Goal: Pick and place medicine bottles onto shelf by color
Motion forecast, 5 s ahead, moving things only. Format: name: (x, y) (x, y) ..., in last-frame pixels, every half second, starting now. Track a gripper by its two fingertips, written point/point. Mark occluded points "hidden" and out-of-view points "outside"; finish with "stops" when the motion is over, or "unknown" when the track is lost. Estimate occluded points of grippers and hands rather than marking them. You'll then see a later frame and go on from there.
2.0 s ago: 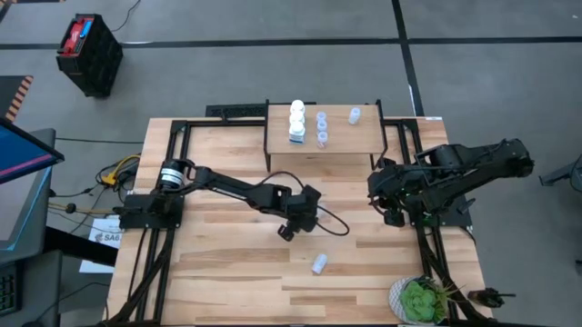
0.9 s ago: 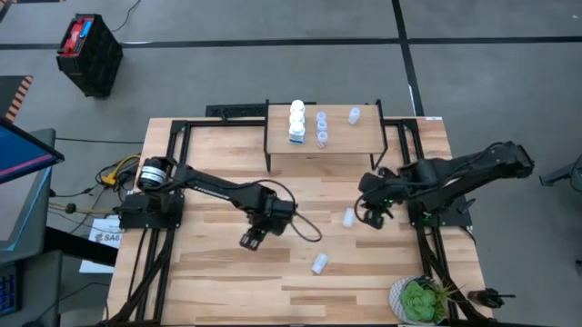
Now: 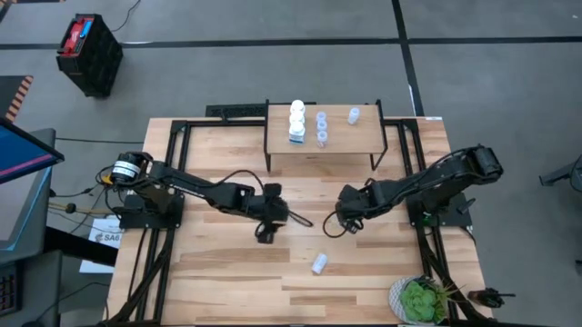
robot's left gripper: (284, 212)/(283, 224) (295, 199)/(297, 211) (290, 195)/(292, 206) (290, 194)/(292, 206) (290, 194)/(293, 206) (290, 195)/(293, 207) (291, 197)/(293, 208) (317, 205)/(317, 216) stops
robot's right gripper: (353, 208)/(357, 202) (357, 214)/(359, 208) (341, 231)/(342, 225) (334, 226)/(335, 220) (342, 226)/(343, 219) (369, 215)/(371, 208) (365, 223)/(368, 217) (360, 216)/(365, 208) (352, 220)/(360, 207) (352, 221)/(361, 208) (348, 219)/(356, 206)

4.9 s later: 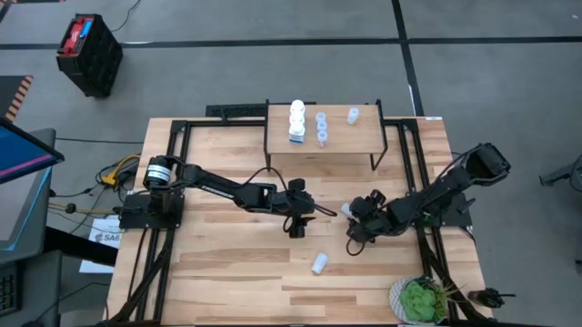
robot's right gripper: (347, 218)/(355, 206) (350, 218)/(355, 210) (356, 208)/(359, 200) (367, 158)/(368, 149) (364, 137)/(363, 129) (361, 129)/(361, 120) (375, 145)/(372, 137) (375, 141)/(369, 135) (377, 137)/(370, 131) (379, 135)/(372, 128) (381, 136)/(371, 125)

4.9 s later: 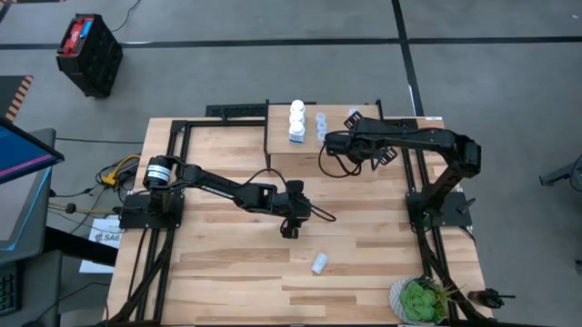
robot's left gripper: (309, 206)/(308, 218) (309, 206)/(308, 218) (309, 206)/(308, 218) (303, 205)/(302, 217) (268, 195)/(266, 207) (241, 201)/(241, 213) (231, 190)/(231, 202) (227, 194)/(226, 206) (227, 197)/(225, 210) (228, 196)/(226, 209) (228, 193)/(227, 205)
robot's right gripper: (381, 136)/(371, 126) (379, 131)/(370, 119) (380, 136)/(384, 122) (387, 147)/(399, 136) (389, 149)/(401, 139) (389, 149)/(401, 139) (389, 149)/(401, 139) (389, 149)/(401, 139) (382, 146)/(394, 137) (377, 143)/(389, 134) (380, 140)/(384, 136)

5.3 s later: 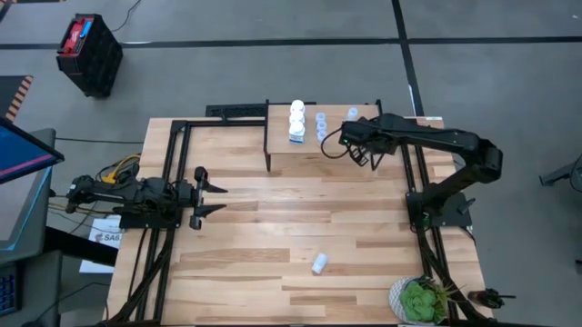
robot's right gripper: (376, 139)/(378, 137) (367, 137)/(370, 135) (371, 139)/(373, 137) (365, 134)/(368, 132) (359, 133)/(362, 130) (352, 140)/(354, 137) (341, 195)/(341, 191) (322, 259)/(321, 254) (314, 272)/(313, 266) (307, 286)/(302, 270) (321, 280)/(314, 266)

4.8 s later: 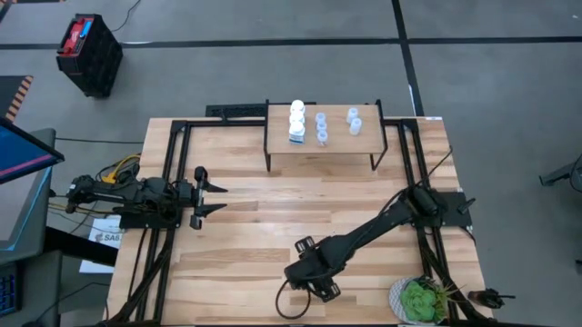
small white medicine bottle: hidden hidden hidden hidden hidden hidden hidden hidden hidden (335, 213) (364, 164)
robot's right gripper: (315, 283)/(308, 268) (324, 275)/(317, 262) (330, 268)/(323, 254) (342, 268)/(334, 256) (340, 264)/(331, 252) (336, 268)/(327, 256) (331, 270)/(324, 258) (330, 269)/(325, 260) (321, 256)/(320, 249) (329, 210)/(333, 203) (360, 158)/(368, 154)

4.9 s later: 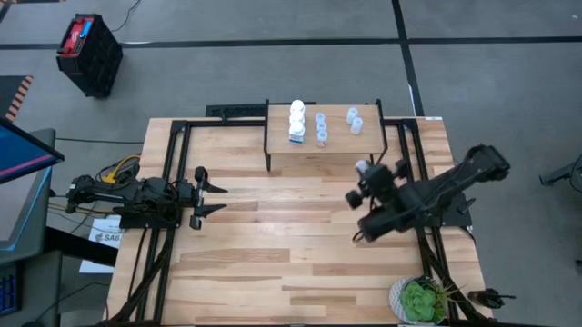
small white medicine bottle: (363, 169) (369, 144) (361, 139) (357, 137) (357, 136) (356, 136) stops
robot's right gripper: (356, 166)/(363, 162) (364, 138)/(372, 137) (353, 132)/(361, 131) (353, 130)/(362, 130) (352, 127)/(366, 129) (360, 121)/(375, 122) (362, 121)/(375, 119) (364, 120)/(372, 119) (363, 121)/(369, 120) (366, 119)/(372, 117) (359, 120)/(366, 118)

